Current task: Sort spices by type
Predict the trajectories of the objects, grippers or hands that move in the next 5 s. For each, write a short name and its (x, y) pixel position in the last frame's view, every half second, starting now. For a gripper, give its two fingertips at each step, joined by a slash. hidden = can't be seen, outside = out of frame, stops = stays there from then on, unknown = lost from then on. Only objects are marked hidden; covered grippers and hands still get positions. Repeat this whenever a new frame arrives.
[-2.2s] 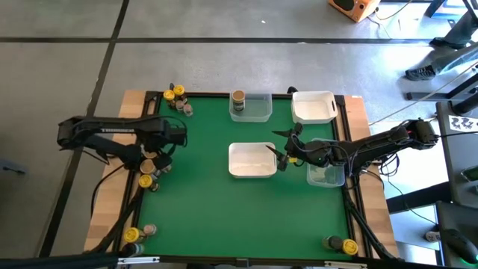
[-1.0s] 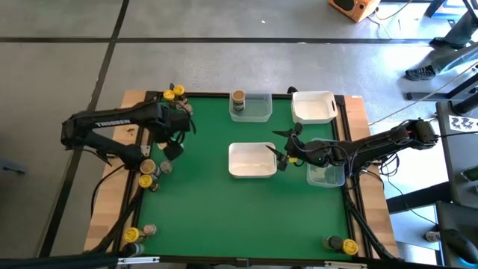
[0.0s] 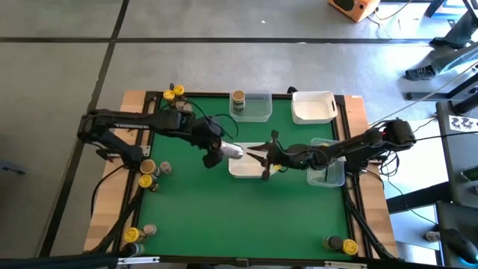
white spice jar with brown lid: (229, 150) (233, 148) (236, 143) (240, 128) (251, 114) (254, 99) (255, 98) (254, 102) stops
robot's left gripper: (219, 141)/(223, 154) (227, 138)/(230, 152) (233, 132)/(237, 146) (235, 116)/(241, 129) (245, 98)/(253, 109) (254, 81)/(262, 92) (252, 87)/(259, 98) (252, 90)/(258, 100) (251, 90)/(258, 101) (250, 89)/(259, 102) (249, 82)/(259, 97)
robot's right gripper: (245, 153)/(246, 149) (242, 151)/(242, 150) (243, 151)/(243, 150) (267, 136)/(268, 135) (278, 133)/(278, 133) stops

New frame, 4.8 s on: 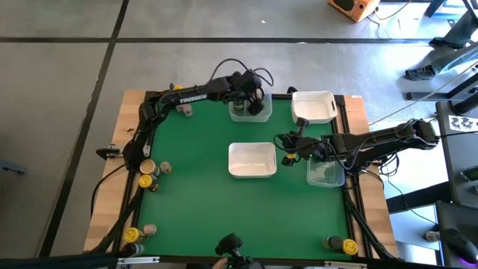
robot's left gripper: (249, 86)/(259, 100) (239, 81)/(248, 98) (202, 95)/(214, 110) (189, 130)/(201, 143) (172, 148)/(186, 161) (156, 164)/(166, 173) (146, 169)/(150, 172) (145, 168)/(146, 169) (155, 174)/(155, 174) (175, 176)/(175, 177) (165, 171)/(165, 171)

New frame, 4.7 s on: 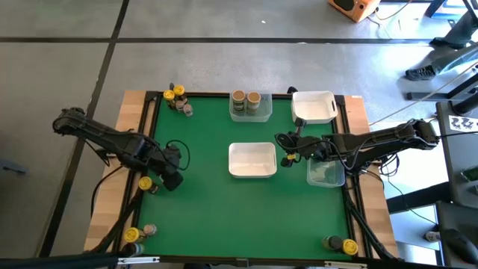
spice jar with brown lid: hidden (170, 179) (172, 179) (182, 179) (193, 171) (199, 163) stops
robot's left gripper: (174, 176)/(174, 176) (167, 172)/(167, 173) (167, 177)/(167, 177) (178, 175)/(178, 175) (192, 166)/(192, 166) (204, 156)/(204, 156) (210, 138)/(210, 139) (213, 129)/(217, 141) (205, 142)/(208, 158) (202, 151)/(206, 165) (197, 155)/(203, 169)

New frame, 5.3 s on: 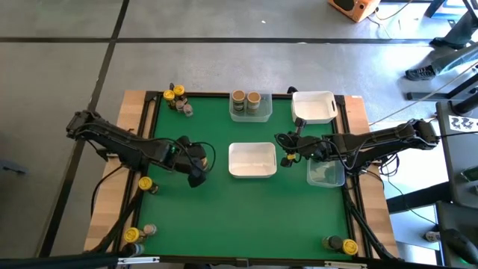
spice jar with brown lid: (199, 163) (199, 163) (199, 163) (199, 163) (199, 163) (199, 163) hidden hidden hidden hidden (227, 122)
robot's left gripper: (199, 155)/(204, 168) (199, 156)/(205, 169) (201, 154)/(207, 167) (197, 152)/(203, 165) (197, 153)/(204, 168) (195, 153)/(204, 170) (197, 155)/(206, 172) (196, 158)/(204, 174) (197, 160)/(203, 172) (208, 145)/(213, 158) (217, 123)/(224, 135)

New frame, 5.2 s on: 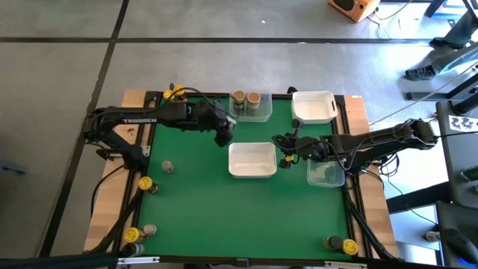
spice jar with brown lid: (227, 122) (232, 117) (237, 112) stops
robot's left gripper: (222, 116)/(230, 127) (231, 108)/(239, 118) (238, 98)/(246, 108) (236, 104)/(244, 114) (235, 107)/(243, 117) (234, 106)/(243, 117) (214, 92)/(225, 106) (181, 105)/(194, 118) (177, 136)/(189, 148) (166, 152)/(179, 164) (163, 158)/(175, 170)

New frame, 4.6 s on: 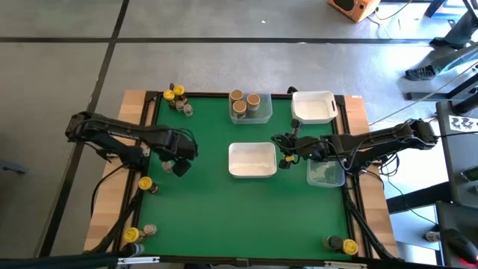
small clear spice shaker: (168, 167) (168, 167) (168, 167) (168, 167) hidden hidden hidden hidden hidden (243, 177) (246, 173)
robot's left gripper: (164, 154)/(176, 166) (162, 158)/(174, 171) (163, 160)/(174, 173) (164, 164)/(173, 178) (165, 168)/(170, 176) (168, 169)/(171, 176) (186, 168)/(190, 176) (208, 171)/(211, 179) (229, 176)/(230, 184) (237, 176)/(238, 185) (242, 172)/(243, 181)
robot's right gripper: (271, 138)/(271, 137) (270, 140)/(270, 139) (270, 140)/(270, 139) (270, 140)/(270, 139) (270, 140)/(270, 139) (270, 140)/(270, 139) (270, 140)/(270, 139) (266, 153)/(266, 152) (257, 172)/(257, 171) (244, 177)/(244, 177) (247, 176)/(247, 176)

